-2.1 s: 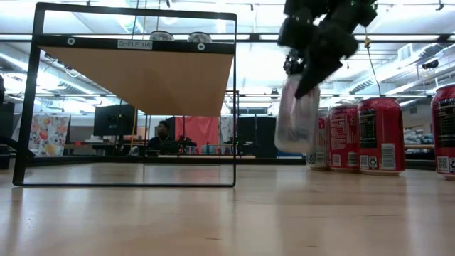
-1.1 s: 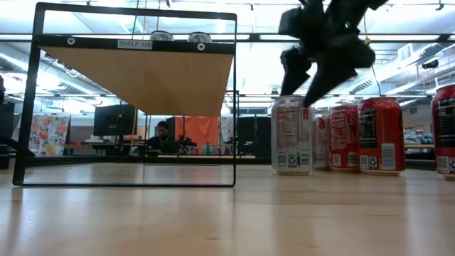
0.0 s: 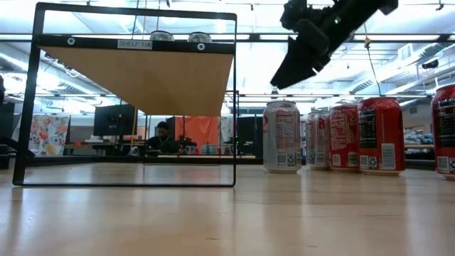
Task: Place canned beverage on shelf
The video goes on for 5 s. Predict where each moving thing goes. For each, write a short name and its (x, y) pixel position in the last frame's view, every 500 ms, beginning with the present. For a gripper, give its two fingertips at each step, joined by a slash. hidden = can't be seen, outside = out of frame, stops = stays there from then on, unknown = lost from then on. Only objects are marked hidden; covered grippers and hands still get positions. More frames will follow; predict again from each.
silver Diet Coke can: (282, 137) (286, 138) (294, 138) (304, 138) (305, 138) (306, 138) (307, 137) (308, 137) (300, 123) (272, 76) (232, 39)
robot's left gripper: outside outside outside (223, 0)/outside (223, 0)/outside (223, 0)/outside (223, 0)/outside (222, 1)/outside outside (226, 2)/outside outside
robot's right gripper: (272, 86)/(279, 89) (277, 115)/(282, 116) (300, 124)/(296, 115) (298, 118)/(294, 111) (308, 116)/(288, 112) (300, 109)/(282, 105) (296, 96)/(294, 98) (303, 114)/(299, 115) (300, 113)/(295, 115) (273, 52)/(269, 58) (232, 23)/(231, 31)

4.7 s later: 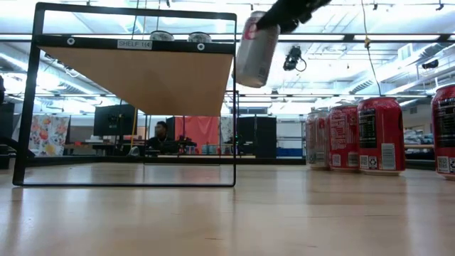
silver Diet Coke can: (257, 50) (215, 31) (210, 56) (209, 61) (208, 63) (206, 62) (199, 60) stops
robot's left gripper: outside outside outside outside outside outside outside (196, 9)/outside (191, 30)/(188, 23) (190, 31)/(187, 22) (198, 26)/(197, 12)
robot's right gripper: (257, 27)/(255, 36) (217, 15)/(216, 25) (207, 33)/(208, 45) (205, 29)/(207, 42) (224, 16)/(224, 29) (232, 54)/(230, 62) (220, 44)/(219, 51) (227, 55)/(225, 61) (222, 54)/(220, 59) (218, 48)/(217, 54) (216, 42)/(216, 49)

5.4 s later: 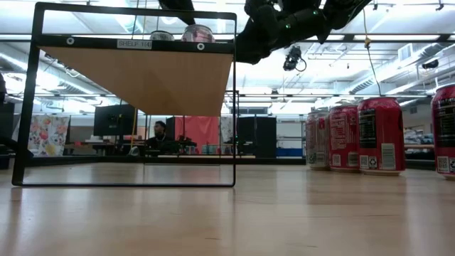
silver Diet Coke can: (197, 60) (180, 60) (179, 60) (179, 60) (178, 60) (176, 60) (174, 60) (173, 61) (173, 61) (175, 62) (178, 61)
robot's left gripper: (194, 27)/(192, 14) (191, 19)/(189, 5) (181, 15)/(178, 1) (173, 31)/(168, 25) (173, 30)/(169, 20) (174, 28)/(170, 18) (170, 27)/(166, 17) (168, 26)/(164, 21) (171, 30)/(166, 23) (176, 38)/(173, 33) (176, 39)/(178, 33)
robot's right gripper: (219, 52)/(219, 58) (208, 58)/(207, 64) (201, 58)/(201, 64) (200, 53)/(199, 59) (200, 52)/(200, 58) (200, 47)/(199, 55) (189, 50)/(190, 57) (191, 55)/(192, 62) (206, 62)/(204, 69) (248, 28)/(244, 34) outside

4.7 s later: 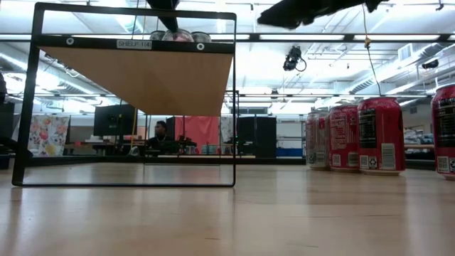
silver Diet Coke can: (176, 62) (179, 60) (183, 57) (184, 56) (184, 56) (178, 55) (175, 56) (174, 57) (174, 57) (168, 57) (162, 57)
robot's left gripper: (177, 39)/(174, 34) (178, 39)/(182, 32) (195, 11)/(197, 3) (196, 32)/(198, 22) (189, 40)/(191, 29) (181, 42)/(186, 33) (176, 44)/(186, 34) (183, 31)/(193, 20) (202, 26)/(203, 15) (196, 38)/(193, 34) (189, 40)/(185, 38)
robot's right gripper: (262, 16)/(259, 21) outside (285, 2)/(281, 5) stops

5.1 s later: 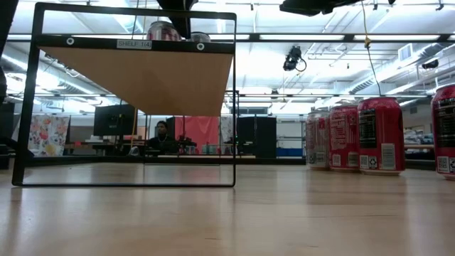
robot's left gripper: (188, 40)/(185, 39) (194, 34)/(190, 31) (176, 33)/(167, 28) (174, 38)/(163, 35) (177, 42)/(167, 40) (179, 40)/(168, 41) (164, 48)/(156, 46) (156, 62)/(149, 63) (158, 66)/(152, 67) (163, 57)/(157, 57) (174, 53)/(167, 55)

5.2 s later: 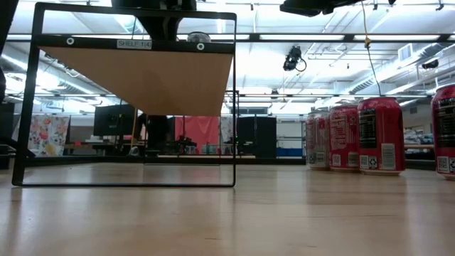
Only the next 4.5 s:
robot's left gripper: (171, 55)/(164, 56) (173, 54)/(166, 56) (184, 59)/(177, 62) (184, 57)/(177, 60) (178, 57)/(171, 61) (176, 60)/(170, 63) (175, 61)/(170, 64) (174, 63)/(169, 66) (183, 53)/(178, 57) (213, 15)/(210, 16)
robot's right gripper: (284, 5)/(280, 9) (284, 6)/(281, 9) (285, 5)/(281, 9) (285, 5)/(281, 9) (285, 5)/(281, 9) (285, 5)/(281, 9) (285, 5)/(281, 10) (286, 7)/(281, 11) (285, 6)/(281, 10) (290, 25)/(286, 29)

